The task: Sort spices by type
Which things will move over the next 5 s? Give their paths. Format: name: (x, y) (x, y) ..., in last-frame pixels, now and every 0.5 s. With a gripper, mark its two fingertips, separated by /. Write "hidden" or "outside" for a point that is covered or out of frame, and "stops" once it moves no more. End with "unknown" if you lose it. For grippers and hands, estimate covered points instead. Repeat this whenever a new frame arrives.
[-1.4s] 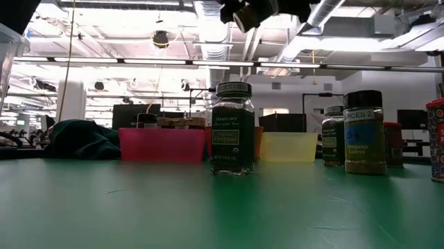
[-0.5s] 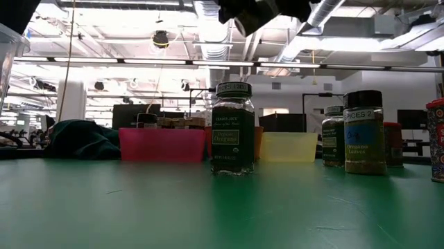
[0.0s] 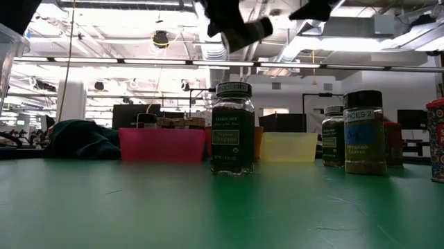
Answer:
small spice jar with black lid and olive label: (247, 35) (230, 51) (213, 67) (196, 83) (198, 78) (199, 75) (197, 78) (197, 78) (193, 75) (191, 72) (188, 69)
robot's left gripper: (242, 44)/(245, 38) (224, 82)/(227, 78) (198, 81)/(202, 78) (194, 87)/(198, 85) (197, 83)/(201, 80) (198, 78)/(203, 75) (192, 85)/(199, 80) (190, 77)/(198, 69) (194, 75)/(199, 61) (194, 73)/(196, 58) (194, 71)/(196, 62)
robot's right gripper: outside/(289, 20) (303, 28)/(302, 50) (257, 35)/(261, 57) (215, 55)/(225, 74) (202, 55)/(212, 75) (199, 55)/(205, 71) (198, 54)/(204, 68) (199, 59)/(204, 72) (193, 50)/(196, 63) (189, 38)/(191, 53) (191, 38)/(193, 56)

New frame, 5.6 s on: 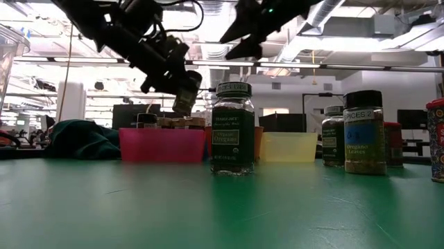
small spice jar with black lid and olive label: (187, 93) (189, 95) (184, 98) (184, 104) (179, 124) (181, 130) (183, 135) stops
robot's left gripper: (189, 94)/(196, 90) (188, 93)/(199, 90) (181, 94)/(194, 92) (180, 98)/(195, 97) (174, 117)/(188, 117) (174, 124)/(188, 124) (170, 126)/(193, 126) (182, 102)/(204, 106) (190, 72)/(211, 77) (221, 72)/(238, 62) (258, 39)/(271, 8)
robot's right gripper: (220, 41)/(226, 58) (243, 25)/(248, 41) (251, 28)/(256, 44) (264, 23)/(266, 40) (269, 17)/(270, 34) (269, 17)/(271, 35) (270, 17)/(271, 35) (273, 27)/(276, 42) (278, 40)/(280, 54) (312, 48)/(311, 65) (344, 45)/(332, 66)

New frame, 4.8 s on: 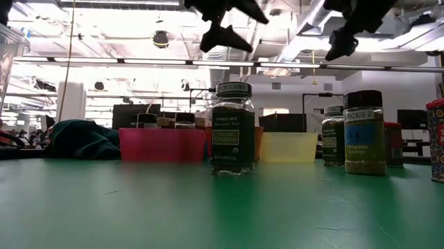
glass oregano jar with dark green label: (335, 136) (335, 136) (335, 136) (335, 136) (335, 136) (335, 136) (335, 136) (332, 136) (329, 136) (328, 136) (305, 136)
robot's left gripper: (252, 49)/(265, 25) (255, 40)/(270, 10) (246, 24)/outside (240, 9)/outside outside outside (234, 4)/outside (230, 19)/outside (230, 19)/outside (225, 24)/outside (220, 28)/(235, 5)
robot's right gripper: (338, 40)/(325, 62) (343, 47)/(332, 67) (342, 46)/(331, 66) (341, 45)/(330, 66) (341, 45)/(330, 66) (317, 31)/(317, 58) (322, 56)/(325, 80) (332, 101)/(335, 110) (324, 91)/(327, 98) (326, 122)/(327, 123) (329, 126)/(329, 127)

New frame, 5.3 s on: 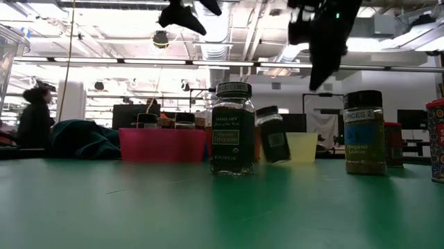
glass oregano jar with dark green label: (273, 136) (271, 137) (271, 137) (271, 137) (270, 132) (266, 104) (236, 102) (232, 123) (231, 135) hidden hidden
robot's left gripper: (207, 33)/(220, 16) (208, 35)/(220, 18) (203, 35)/(216, 19) (191, 33)/(202, 20) (184, 31)/(194, 19) (184, 32)/(193, 20) (189, 33)/(200, 22) (184, 56)/(196, 43) (166, 34)/(177, 19) (167, 44)/(174, 40) (175, 49)/(183, 43)
robot's right gripper: (311, 90)/(311, 92) (291, 81)/(287, 87) (277, 105)/(273, 107) (261, 113)/(261, 114) (269, 126)/(267, 127) (263, 93)/(263, 96) (235, 82)/(240, 83) (227, 114)/(234, 114) (231, 123)/(239, 123) (232, 68)/(241, 75) (240, 23)/(253, 42)

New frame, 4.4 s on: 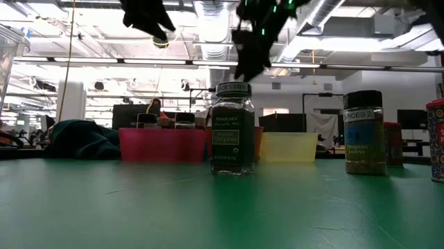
glass oregano jar with dark green label: (233, 129) (233, 129) (233, 129) (233, 129) (233, 129) (233, 129) (233, 129) (234, 129) (235, 129) (228, 114) (225, 104)
robot's left gripper: (168, 38)/(175, 31) (171, 55)/(178, 51) (188, 21)/(195, 2) (187, 10)/outside outside outside outside outside outside outside outside
robot's right gripper: (234, 80)/(243, 85) (240, 32)/(252, 47) (246, 5)/(261, 31) (243, 11)/(263, 41) (233, 56)/(256, 73) (218, 57)/(243, 79) (212, 89)/(237, 102) (211, 105)/(234, 115) (217, 111)/(230, 117) (208, 97)/(220, 102) (213, 86)/(223, 89)

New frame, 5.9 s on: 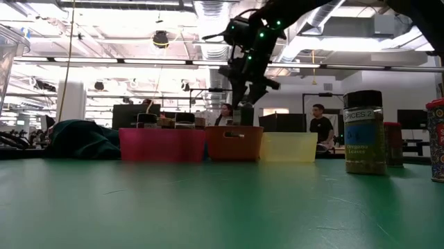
glass oregano jar with dark green label: (243, 122) (243, 128) (243, 134) stops
robot's left gripper: outside outside outside (140, 0)/outside (181, 3)/outside outside outside outside outside outside (257, 21)/outside
robot's right gripper: (233, 107)/(245, 109) (233, 117)/(246, 119) (232, 117)/(247, 120) (237, 96)/(252, 100) (257, 60)/(271, 66) (284, 44)/(297, 48) (312, 22)/(327, 27) outside outside (363, 20)/(379, 35) (415, 69)/outside

